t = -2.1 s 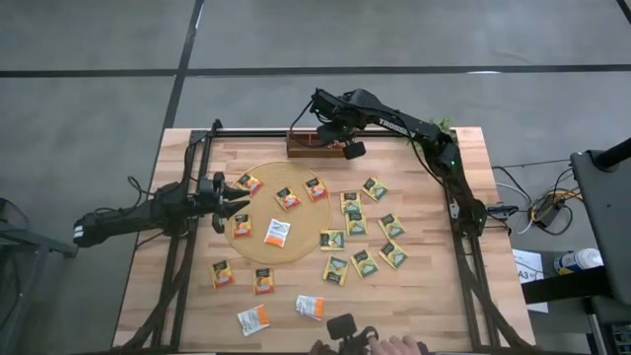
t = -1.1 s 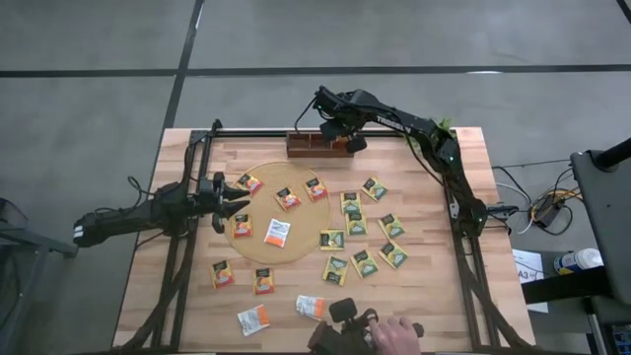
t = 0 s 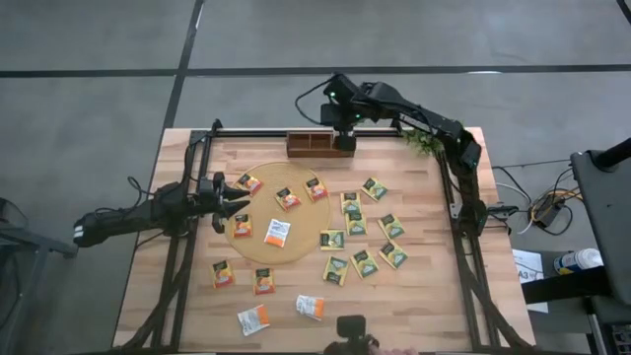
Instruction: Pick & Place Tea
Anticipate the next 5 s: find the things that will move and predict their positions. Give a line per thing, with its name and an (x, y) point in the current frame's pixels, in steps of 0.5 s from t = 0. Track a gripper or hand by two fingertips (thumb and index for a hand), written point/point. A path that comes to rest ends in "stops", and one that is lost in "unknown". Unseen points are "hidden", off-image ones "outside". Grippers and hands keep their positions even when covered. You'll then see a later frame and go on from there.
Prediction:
robot's right gripper: (333, 125)/(333, 125) (322, 144)/(322, 144) (306, 179)/(306, 179) (298, 198)/(298, 198) (297, 212)/(295, 206) (290, 223)/(288, 213) (289, 229)/(287, 215) (288, 230)/(287, 217) stops

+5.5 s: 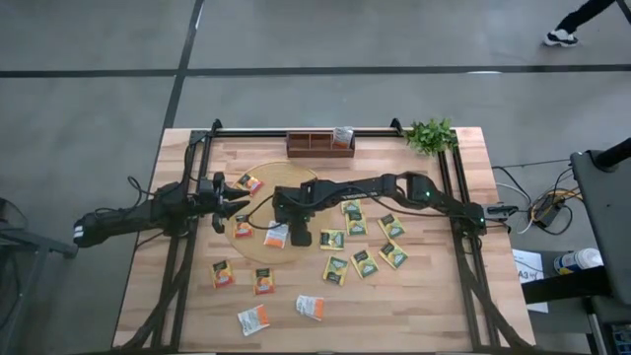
white and orange tea packet: (276, 234) (276, 234) (276, 234) (276, 234) (276, 234) (276, 232) (273, 228) (286, 199) (309, 144) (338, 122) (346, 131)
human hand: outside outside outside outside outside outside outside outside outside (388, 352)/(388, 336) (399, 353)/(402, 342)
robot's right gripper: (290, 229)/(289, 223) (290, 226)/(290, 225) (289, 230)/(287, 221) (286, 230)/(284, 220) (284, 231)/(283, 223) (285, 228)/(284, 225) (279, 219)/(279, 219) (292, 190)/(292, 190) (315, 137)/(315, 136) (345, 113)/(345, 113) (355, 121)/(355, 121)

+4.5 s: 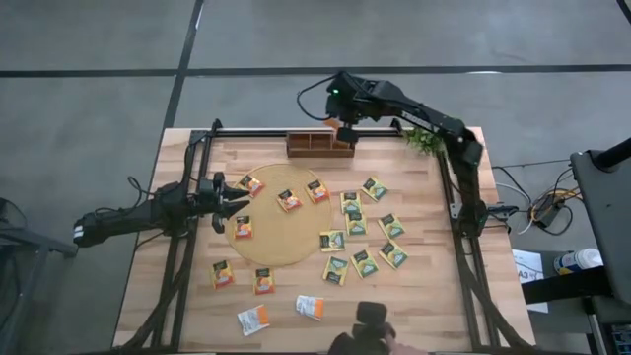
white and orange tea packet: (338, 122) (346, 131) hidden hidden hidden hidden hidden hidden hidden hidden (342, 139)
human hand: (388, 352)/(388, 336) (399, 353)/(402, 342) (395, 353)/(397, 339) (390, 352)/(392, 335) (386, 352)/(387, 331) (386, 350)/(386, 329) (387, 350)/(386, 326) (385, 352)/(382, 330) outside outside outside
robot's right gripper: (345, 113)/(345, 113) (355, 121)/(355, 121) (351, 126)/(351, 126) (349, 131)/(349, 131) (349, 133)/(349, 133) (346, 135)/(346, 135) (346, 138)/(345, 132) (338, 121)/(340, 111) (313, 132)/(314, 121) (299, 153)/(300, 141) (320, 146)/(320, 136)

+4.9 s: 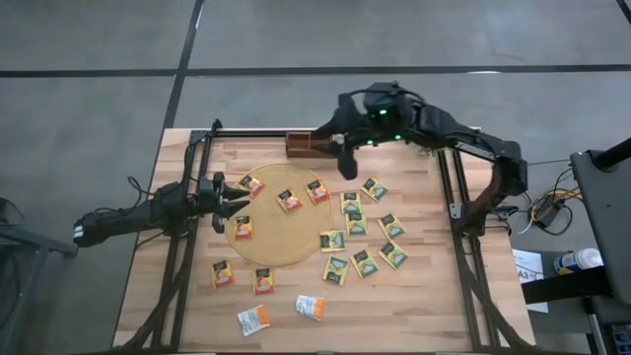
robot's left gripper: (249, 193)/(249, 201) (249, 193)/(249, 201) (248, 192)/(246, 196) (243, 177)/(240, 175) (233, 164)/(228, 161) (210, 133)/(203, 136) (263, 168)/(255, 168) (261, 242)/(261, 241) (256, 281)/(260, 278) (245, 314)/(253, 313) (229, 312)/(239, 314)
robot's right gripper: (313, 148)/(314, 136) (344, 154)/(344, 151) (375, 164)/(375, 164) (401, 170)/(401, 170) (407, 172)/(407, 172) (405, 174)/(405, 174) (405, 173)/(405, 173) (405, 174)/(405, 174) (405, 174)/(405, 174) (405, 174)/(405, 174) (407, 169)/(407, 169)

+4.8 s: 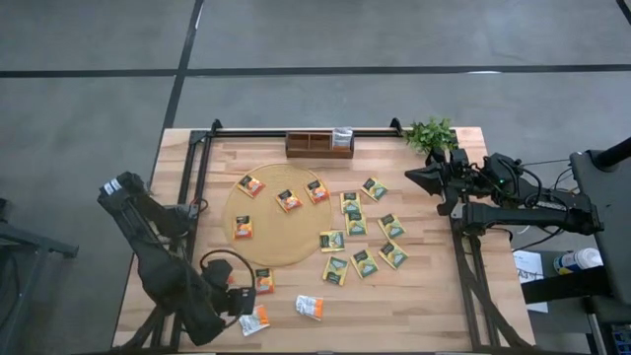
white and orange tea packet: (253, 319) (253, 319) (253, 319) (253, 319) (253, 319) (255, 319) (256, 317) (255, 300) (270, 263) (287, 240) (296, 231)
robot's left gripper: (233, 309)/(242, 309) (239, 324)/(247, 326) (234, 318)/(242, 319) (239, 331)/(247, 332) (246, 336)/(254, 337) (249, 329)/(254, 330) (251, 332)/(251, 332) (241, 302)/(241, 302) (259, 257)/(259, 257) (273, 227)/(273, 227) (282, 223)/(282, 223)
robot's right gripper: (405, 173)/(405, 173) (409, 163)/(409, 163) (409, 160)/(409, 160) (409, 161)/(409, 160) (409, 161)/(409, 161) (409, 161)/(409, 161) (409, 161)/(409, 161) (399, 175)/(399, 175) (384, 188)/(380, 178) (354, 209)/(348, 193) (323, 222)/(318, 208)

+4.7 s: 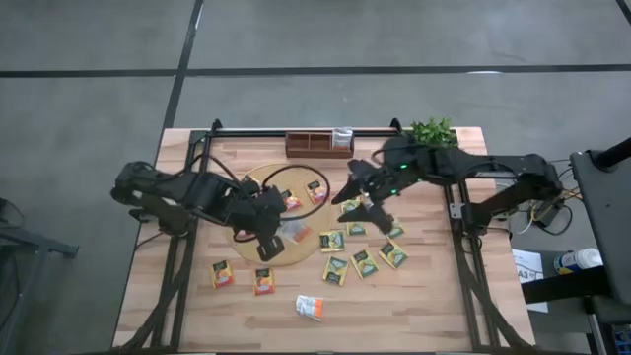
white and orange tea packet: (294, 231) (298, 232) (303, 233) (307, 230) (308, 228) (313, 209) (318, 180) (326, 166) (338, 146) (343, 129) (343, 128)
robot's left gripper: (278, 221)/(278, 221) (286, 224)/(286, 224) (288, 225)/(288, 225) (291, 221)/(291, 221) (289, 223)/(289, 224) (281, 215)/(286, 224) (252, 194)/(259, 202) (265, 211)/(270, 220) (285, 204)/(285, 212) (276, 191)/(278, 196) (274, 188)/(277, 195)
robot's right gripper: (338, 219)/(333, 203) (316, 228)/(312, 214) (306, 232)/(303, 219) (302, 229)/(301, 222) (302, 224)/(302, 224) (303, 216)/(303, 216) (315, 174)/(315, 174) (325, 159)/(325, 159) (336, 139)/(336, 139) (346, 119)/(346, 119) (341, 112)/(341, 112)

